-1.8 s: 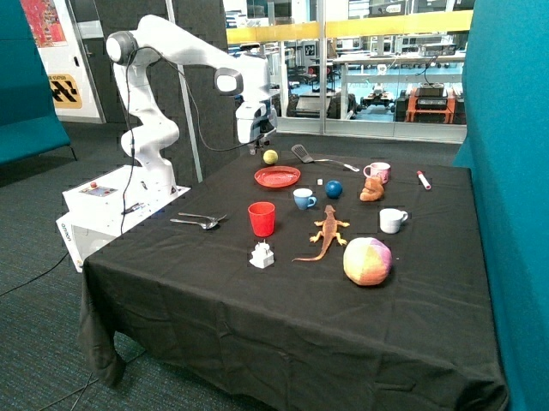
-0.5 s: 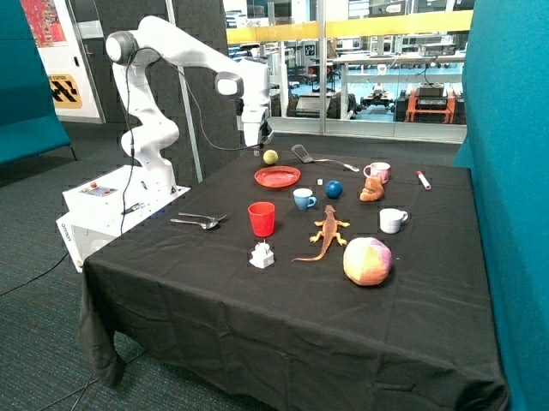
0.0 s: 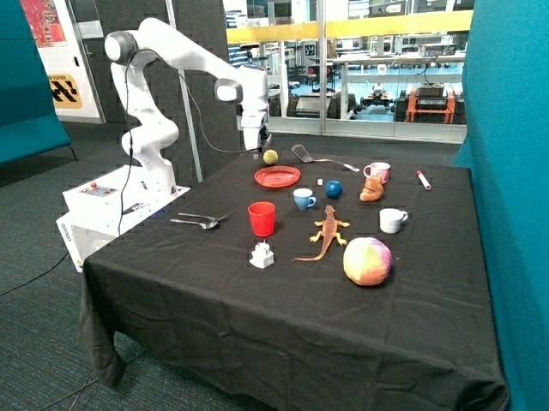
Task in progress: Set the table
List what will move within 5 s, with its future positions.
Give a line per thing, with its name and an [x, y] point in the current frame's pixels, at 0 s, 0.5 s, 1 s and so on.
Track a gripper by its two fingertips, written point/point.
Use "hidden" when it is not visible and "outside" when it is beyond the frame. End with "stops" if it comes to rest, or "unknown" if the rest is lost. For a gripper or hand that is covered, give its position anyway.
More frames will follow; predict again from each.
gripper: [258, 158]/[261, 153] [265, 159]/[267, 154] [271, 164]/[272, 158] [276, 167]/[276, 162] [276, 170]/[276, 165] [281, 175]/[281, 170] [285, 178]/[284, 173] [285, 183]/[284, 177] [283, 185]/[282, 179] [280, 187]/[280, 182] [278, 188]/[278, 183]

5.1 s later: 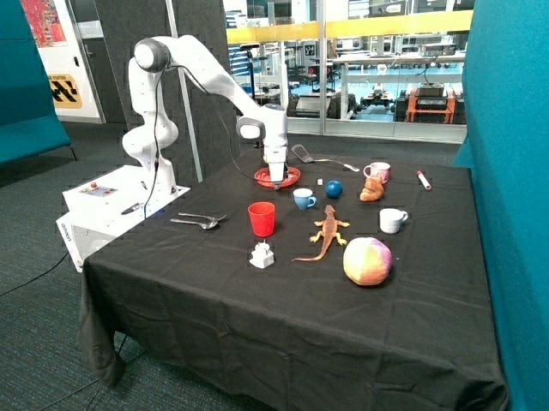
red plastic plate: [277, 176] [277, 176] [277, 176] [277, 176] [277, 176] [277, 176] [276, 174] [275, 172] [272, 169] [264, 169] [254, 170]
gripper: [278, 188]/[278, 183] [278, 189]/[278, 185] [279, 189]/[279, 186] [279, 188]/[279, 187] [279, 187]/[279, 187] [278, 187]/[278, 187] [278, 181]/[278, 181] [278, 176]/[278, 176] [273, 172]/[273, 172] [262, 171]/[262, 171] [250, 172]/[250, 172]

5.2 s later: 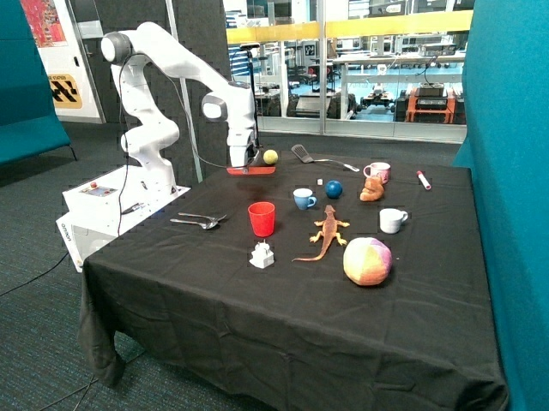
red plastic plate: [250, 170] [241, 170] [232, 173] [228, 180] [224, 183] [221, 185] [220, 187] [220, 190] stops
gripper: [247, 173]/[247, 172] [237, 173]/[237, 173] [226, 176]/[226, 176] [220, 183]/[221, 183] [215, 186]/[215, 186] [211, 186]/[211, 186] [214, 193]/[214, 192] [210, 196]/[211, 196] [208, 197]/[208, 197] stops

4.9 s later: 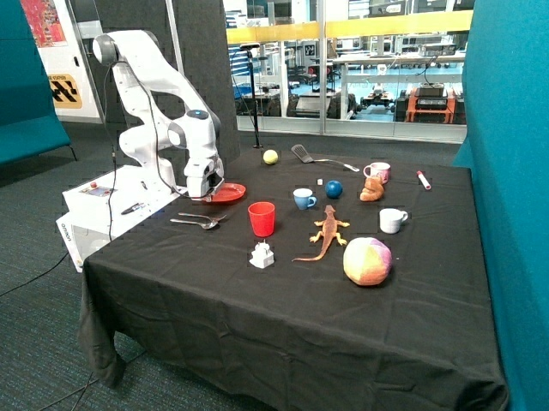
gripper: [210, 201]/[211, 200] [209, 202]/[209, 202] [211, 201]/[212, 201] [213, 201]/[215, 199] [214, 199]/[218, 195] [228, 191]/[231, 186] [241, 187]/[244, 181] [253, 184]/[256, 179] [259, 181]/[262, 177] [260, 184]/[263, 180] [261, 190]/[265, 186]

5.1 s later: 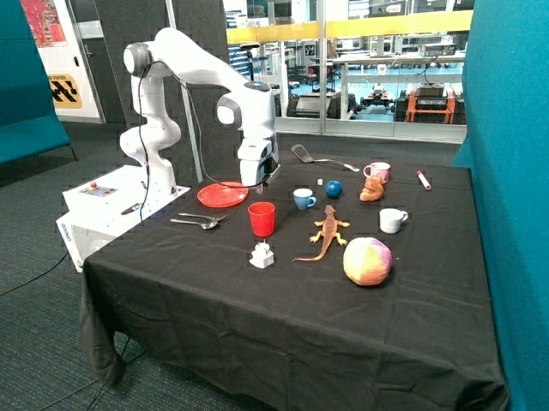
red plastic cup: [262, 218] [262, 218] [262, 218] [262, 218] [262, 218] [262, 218] [262, 218] [262, 218] [263, 218] [264, 215] [263, 206]
gripper: [261, 192]/[265, 187] [263, 197]/[267, 192] [264, 202]/[268, 197] [262, 207]/[266, 202] [262, 208]/[266, 203] [262, 209]/[266, 205] [265, 210]/[268, 206] [266, 210]/[268, 207] [267, 208]/[267, 208] [267, 206]/[268, 206] [266, 195]/[266, 195]

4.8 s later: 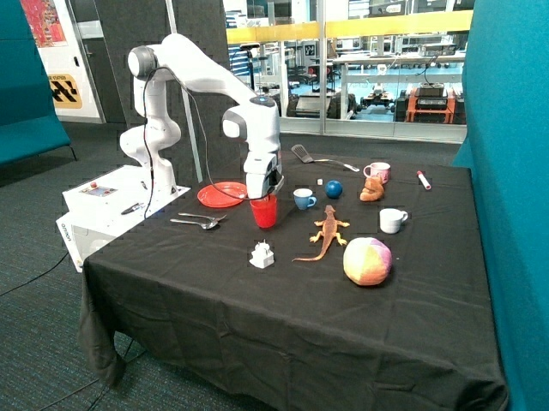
red plastic cup: [264, 211] [260, 199] [257, 191] [255, 184] [255, 181] [254, 181] [253, 184] [252, 187] [251, 189] stops
gripper: [267, 200]/[267, 199] [263, 189]/[263, 189] [259, 181]/[259, 180] [257, 175]/[257, 175] [256, 173]/[256, 173] [256, 173]/[256, 172] [255, 176]/[255, 176] [254, 178]/[254, 178] [253, 181]/[253, 181] stops

